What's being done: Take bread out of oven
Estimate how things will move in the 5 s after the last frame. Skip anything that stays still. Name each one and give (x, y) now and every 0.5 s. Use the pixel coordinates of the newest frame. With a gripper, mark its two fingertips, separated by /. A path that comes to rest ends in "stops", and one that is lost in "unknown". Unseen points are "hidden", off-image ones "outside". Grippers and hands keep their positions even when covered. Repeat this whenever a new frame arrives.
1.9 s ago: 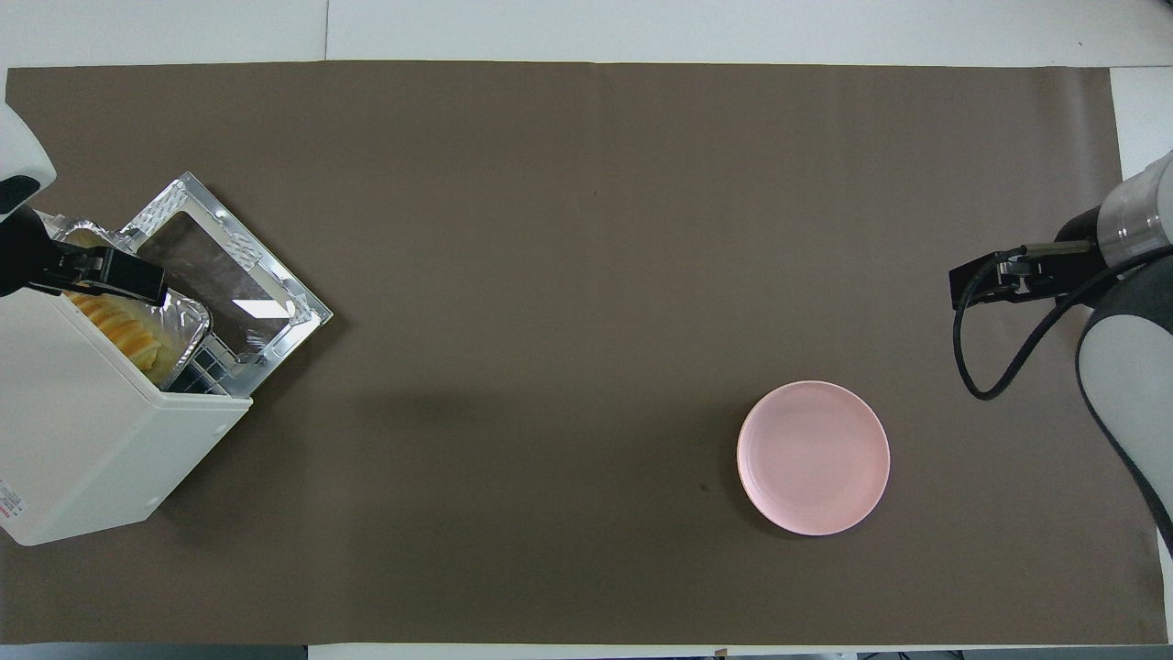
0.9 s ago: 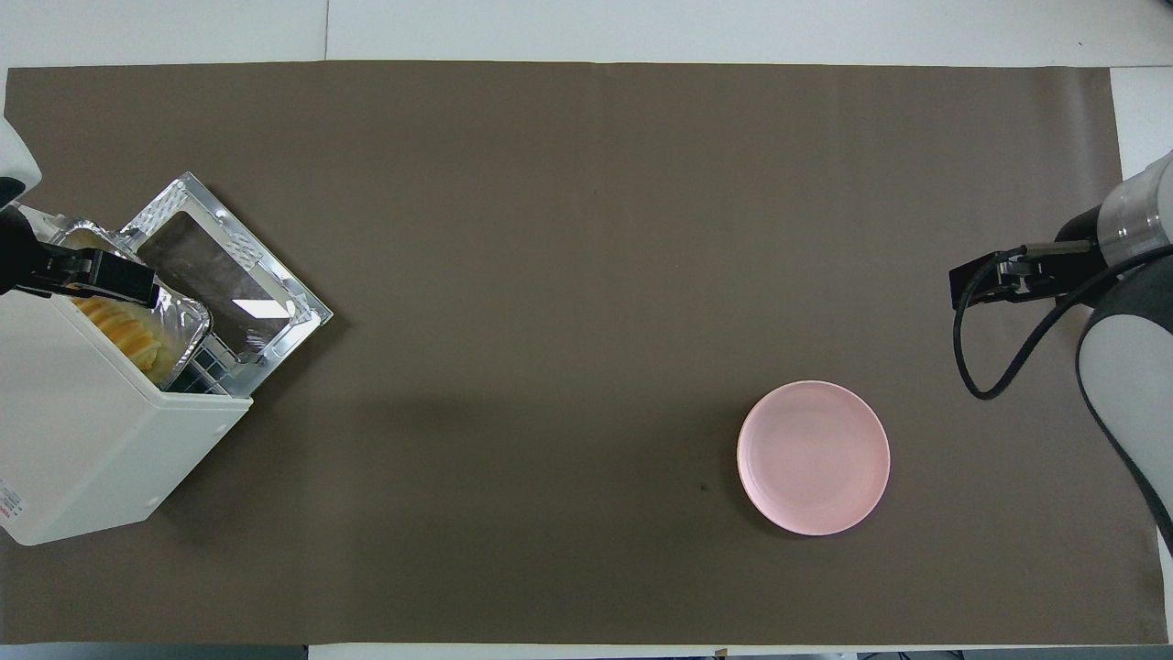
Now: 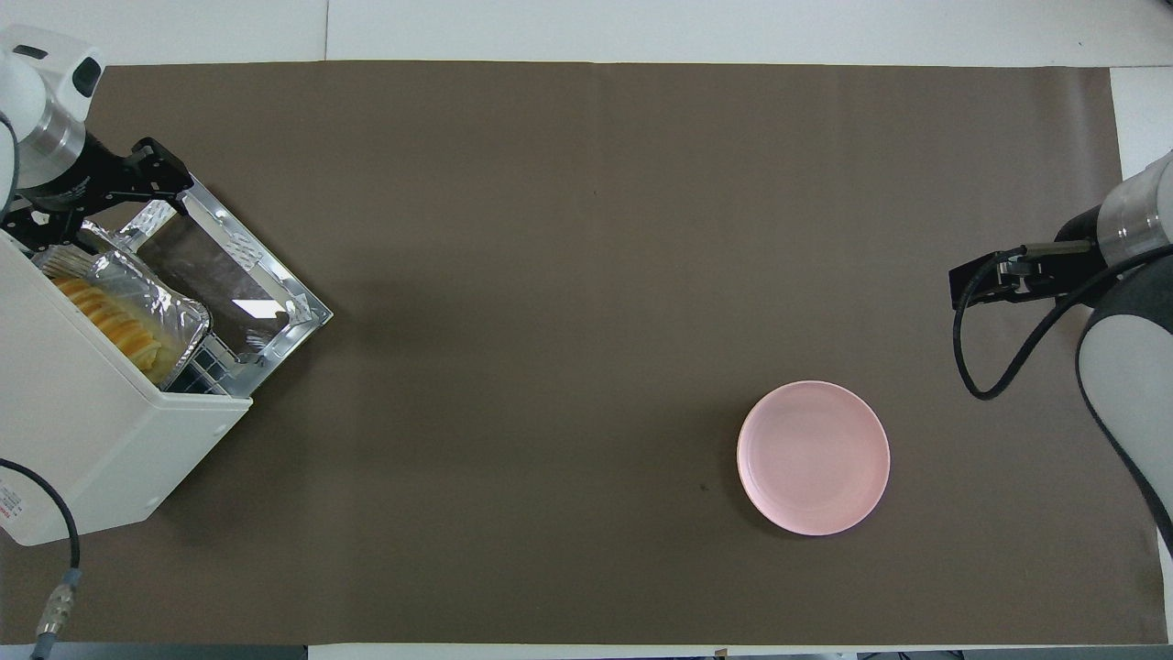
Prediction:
foil tray: (115, 310) (115, 310) (115, 310) (116, 310) (119, 310) (134, 305) (266, 269) (436, 293) (513, 297) (553, 321) (593, 346)
ridged golden bread roll: (106, 323) (106, 323) (106, 323) (106, 323) (108, 323) (124, 316) (260, 273) (425, 295) (496, 295) (536, 314) (575, 334)
robot's left gripper: (174, 207)/(89, 243) (184, 198)/(120, 244) (193, 229)/(137, 277) (196, 242)/(142, 291) (175, 264)/(153, 284) (165, 262)/(164, 263) (300, 213)/(299, 214) (480, 247)/(478, 247) (563, 253)/(562, 253) (617, 297)/(616, 297) (650, 347)/(649, 347)

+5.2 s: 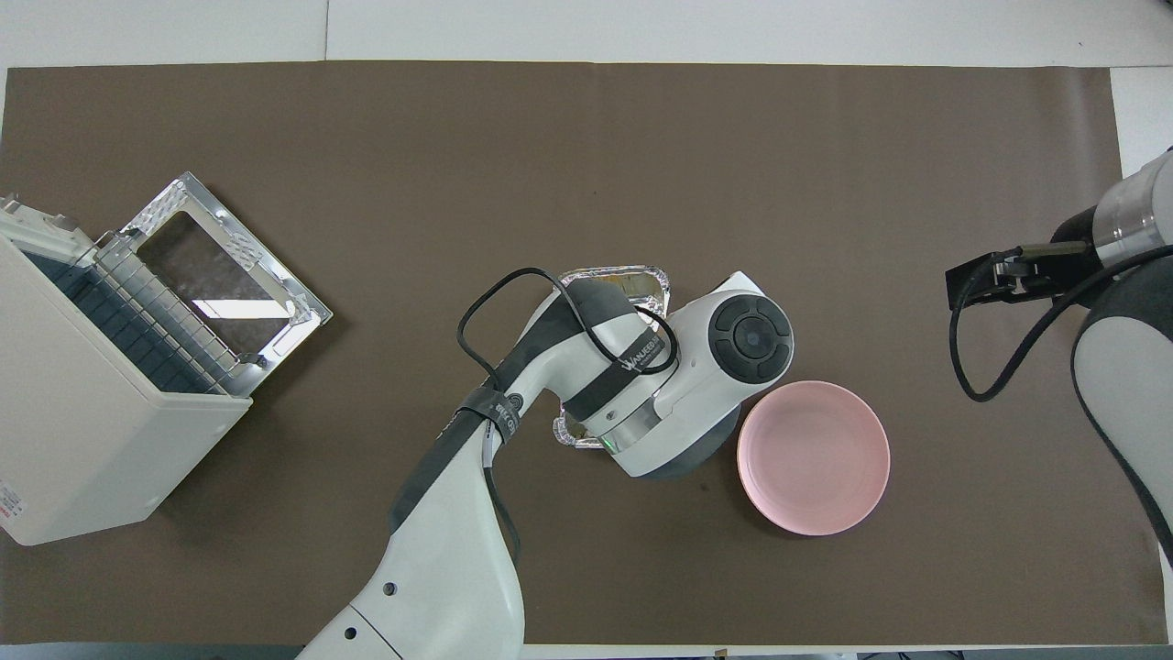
foil tray: (612, 358) (619, 363) (623, 365) (623, 365) (623, 365) (623, 364) (621, 362) (628, 348) (726, 300) (817, 278) (817, 282)
ridged golden bread roll: (594, 343) (599, 348) (601, 350) (601, 350) (601, 350) (601, 350) (600, 347) (608, 333) (703, 288) (789, 269) (786, 271)
robot's left gripper: (660, 354)/(659, 354) (680, 351)/(650, 351) (664, 255)/(590, 271) (397, 204)/(307, 207) (188, 248)/(82, 236) (136, 321)/(28, 310) (159, 357)/(56, 344) (154, 342)/(53, 331) (164, 352)/(66, 343) (160, 350)/(60, 342) (154, 349)/(54, 342)
robot's right gripper: (1052, 297)/(955, 299) (1050, 297)/(953, 299) (1041, 296)/(945, 299) (897, 291)/(809, 300) (734, 308)/(661, 308) (702, 354)/(637, 348) (681, 369)/(651, 365) (669, 354)/(667, 354) (786, 289)/(785, 289) (853, 287)/(852, 287) (868, 270)/(835, 270)

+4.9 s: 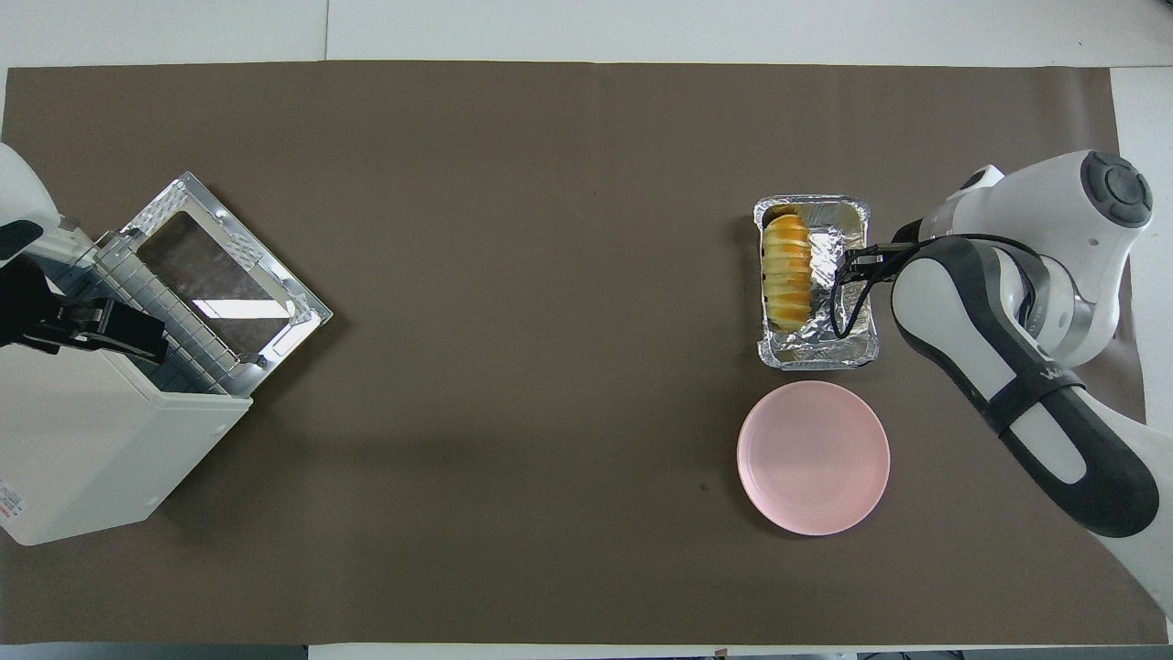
ridged golden bread roll: (786, 271) (786, 271) (786, 271) (786, 271) (788, 271) (791, 272) (828, 290) (825, 417) (831, 478) (810, 470) (801, 464)
robot's right gripper: (861, 277)/(837, 277) (847, 262)/(786, 259) (830, 284)/(771, 280) (826, 290)/(776, 286) (809, 296)/(779, 294) (799, 293)/(792, 292) (840, 311)/(835, 310) (835, 434)/(830, 433) (838, 499)/(833, 499) (815, 489)/(809, 488) (838, 461)/(793, 458)

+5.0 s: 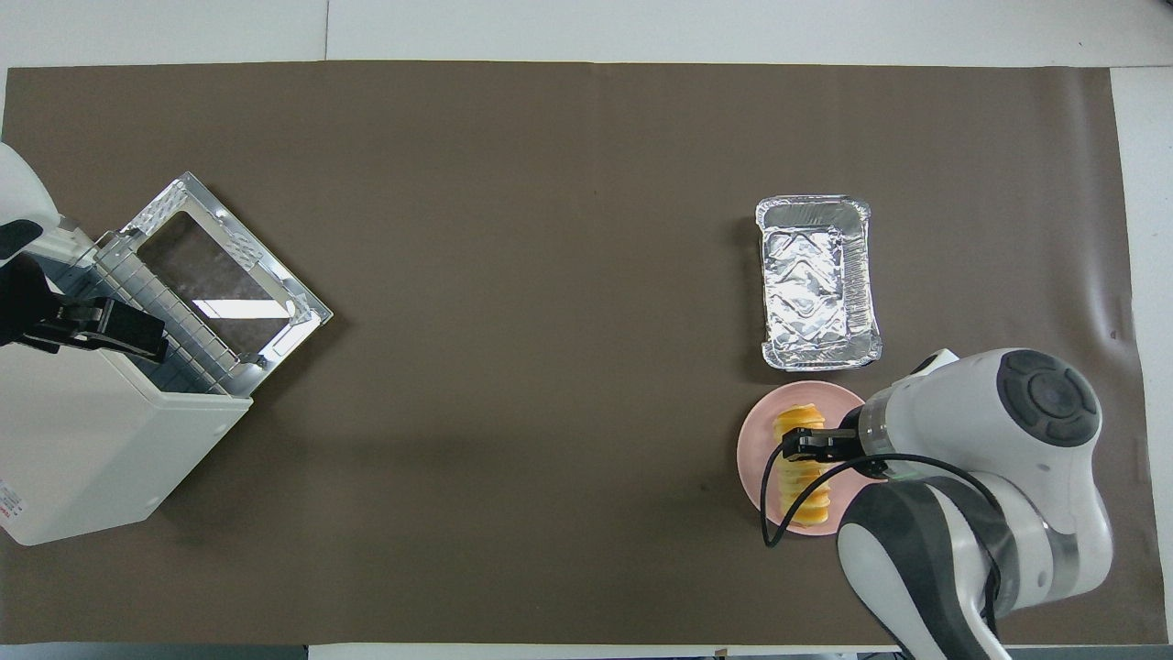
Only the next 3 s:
robot's right gripper: (844, 454)/(794, 450) (944, 327)/(871, 319) (931, 277)/(861, 271) (1010, 240)/(924, 238) (1076, 292)/(979, 295) (1090, 293)/(992, 297) (1093, 298)/(995, 300)

